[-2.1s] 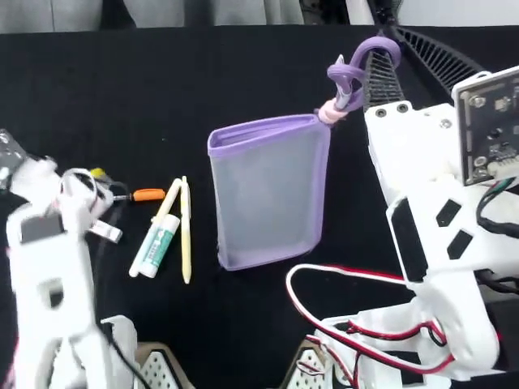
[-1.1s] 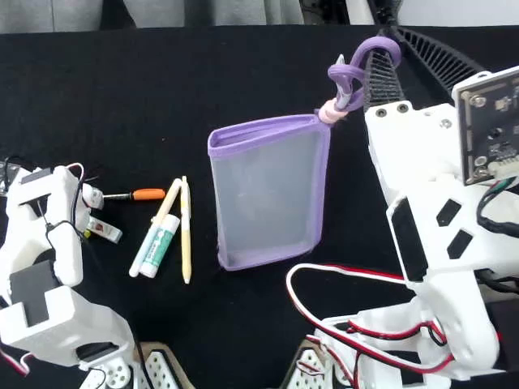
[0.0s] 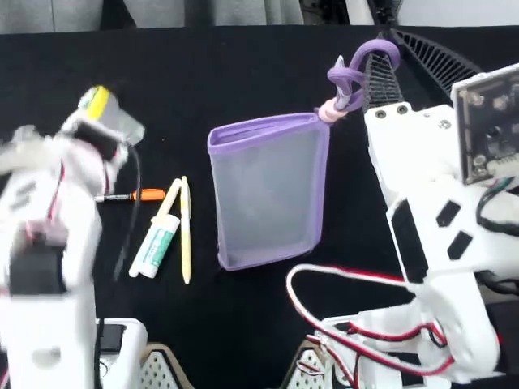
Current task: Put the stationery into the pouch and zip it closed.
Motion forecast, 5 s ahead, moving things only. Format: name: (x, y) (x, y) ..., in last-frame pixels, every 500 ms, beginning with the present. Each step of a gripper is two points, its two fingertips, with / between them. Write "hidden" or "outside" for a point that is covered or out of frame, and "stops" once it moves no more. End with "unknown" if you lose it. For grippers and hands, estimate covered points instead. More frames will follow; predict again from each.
purple mesh zipper pouch: (268, 190) (278, 217) (288, 243) (293, 261) (289, 242) (289, 241) (288, 235) (287, 237) stops
white eraser: (114, 116) (132, 145) (151, 174) (169, 199) (217, 222) (242, 219) (257, 224) (258, 253) (259, 256) stops
left gripper: (86, 97)/(101, 88) (108, 123)/(126, 121) (129, 148)/(151, 154) (151, 172)/(176, 184) (208, 194)/(231, 209) (234, 191)/(255, 206) (246, 203)/(267, 218) (174, 197)/(216, 220) (41, 152)/(68, 125) (46, 166)/(64, 162) (51, 180)/(60, 200)
right gripper: (379, 35)/(391, 29) (356, 35)/(367, 28) (333, 34)/(343, 27) (306, 27)/(316, 20) (282, 6)/(291, 0) (283, 4)/(292, 0) (314, 0)/(323, 0) (314, 0)/(323, 0) (324, 0)/(334, 0) stops

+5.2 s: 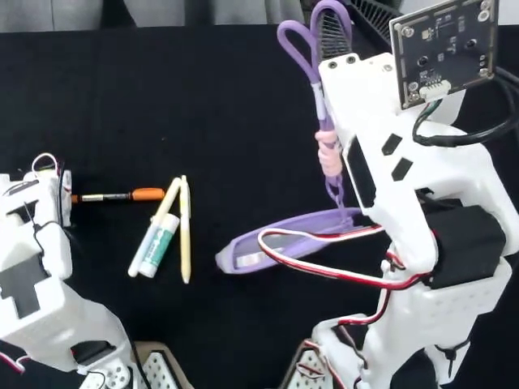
orange and black marker: (113, 197) (117, 192) (130, 154) (177, 120) (221, 169) (252, 204) (265, 232) (272, 261) stops
yellow ballpoint pen: (186, 229) (190, 230) (196, 230) (196, 230) hidden hidden (196, 230) stops
left gripper: (54, 186)/(58, 215) (63, 182)/(64, 196) (70, 127)/(77, 133) (106, 65)/(115, 60) (175, 105)/(188, 106) (235, 144)/(250, 151) (252, 178)/(275, 198) (189, 183)/(228, 206) (108, 173)/(146, 167) (145, 203)/(175, 201) (168, 199)/(195, 200)
right gripper: (328, 0)/(338, 0) (328, 0)/(338, 0) (323, 1)/(334, 0) (306, 6)/(316, 0) stops

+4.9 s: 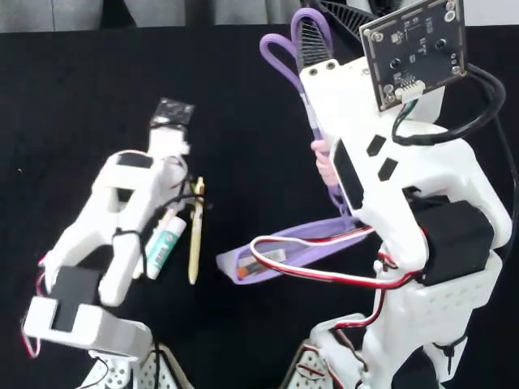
purple mesh zipper pouch: (289, 250) (289, 250) (289, 250) (289, 250) (289, 250) (289, 250) (289, 250) (289, 250) (287, 239) (287, 241) (288, 248)
cream capped pen: (161, 231) (159, 232) (154, 236) (150, 244) (149, 246) hidden hidden (212, 206) (233, 206) (249, 226) (262, 251)
left gripper: (166, 199)/(193, 200) (172, 199)/(200, 201) (169, 200)/(198, 203) (166, 206)/(192, 211) (165, 201)/(181, 204) (168, 182)/(188, 186) (171, 174)/(201, 182) (175, 166)/(215, 177) (213, 170)/(245, 183) (192, 160)/(225, 168) (154, 145)/(192, 148)

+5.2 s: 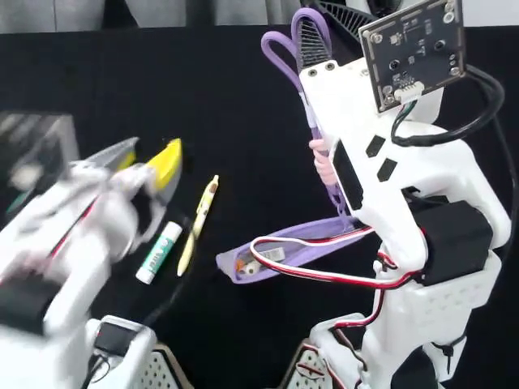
purple mesh zipper pouch: (289, 250) (289, 250) (289, 250) (289, 250) (289, 250) (289, 250) (289, 250) (289, 246) (289, 237) (289, 233) (289, 244)
yellow ballpoint pen: (198, 225) (198, 225) (198, 225) (198, 225) (192, 211) (182, 186) (190, 188) (214, 194) (249, 201) (277, 210) (280, 229)
left gripper: (139, 139)/(178, 139) (165, 183)/(202, 188) (193, 195)/(220, 198) (201, 190)/(227, 191) (196, 173)/(217, 174) (182, 149)/(196, 150) (160, 140)/(184, 144) (186, 145)/(211, 153) (242, 158)/(263, 169) (285, 174)/(305, 190) (247, 171)/(278, 193)

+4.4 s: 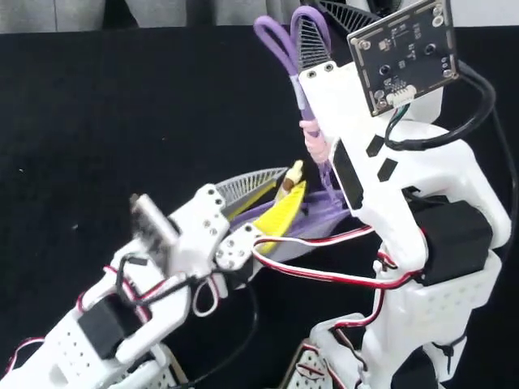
purple mesh zipper pouch: (289, 231) (289, 241) (289, 253) (291, 258) (295, 262) (300, 259) (302, 254) (301, 251) (300, 247) (303, 253) (305, 254)
cream capped pen: hidden hidden (266, 265) (266, 269) (268, 274) (279, 275) hidden hidden hidden hidden hidden
yellow ballpoint pen: (277, 207) (278, 225) (287, 241) (289, 248) (294, 255) (309, 254) (320, 244) (318, 237) (313, 228) (322, 243) (324, 245)
left gripper: (288, 168)/(305, 182) (263, 181)/(292, 203) (179, 134)/(215, 150) (111, 113)/(143, 107) (219, 159)/(252, 167) (291, 192)/(318, 214) (302, 208)/(329, 237) (312, 214)/(338, 242) (312, 210)/(338, 237) (314, 228)/(342, 266) (319, 209)/(349, 247)
right gripper: (304, 6)/(314, 0) (304, 6)/(314, 0) (304, 8)/(314, 1) (300, 16)/(310, 10) (294, 21)/(304, 14) (300, 8)/(310, 3) (303, 3)/(312, 0) stops

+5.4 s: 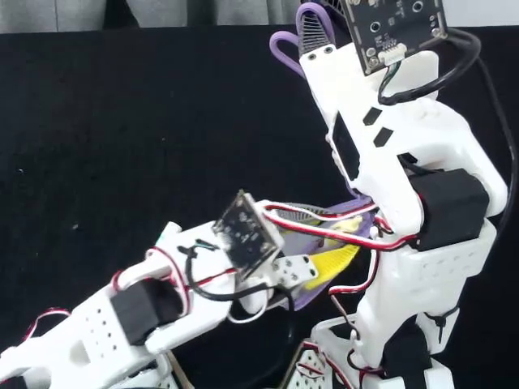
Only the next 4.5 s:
purple mesh zipper pouch: (307, 254) (305, 249) (306, 250) (307, 247) (301, 246) (267, 230) (233, 215) (227, 206) (264, 206) (285, 206)
yellow ballpoint pen: (326, 245) (312, 236) (320, 241) (326, 270) (315, 276) hidden hidden hidden hidden (285, 220)
left gripper: (332, 211)/(360, 245) (334, 206)/(346, 220) (332, 211)/(355, 231) (357, 247)/(366, 263) (350, 260)/(355, 271) (280, 226)/(297, 242) (210, 193)/(238, 213) (163, 178)/(198, 199) (150, 192)/(186, 209) (142, 200)/(179, 215)
right gripper: (307, 2)/(316, 0) (307, 2)/(316, 0) (307, 2)/(316, 0) (307, 1)/(316, 0) (307, 1)/(316, 0) (297, 1)/(306, 0) (287, 0)/(296, 0) (275, 0)/(285, 0) (262, 0)/(272, 0) (255, 0)/(264, 0)

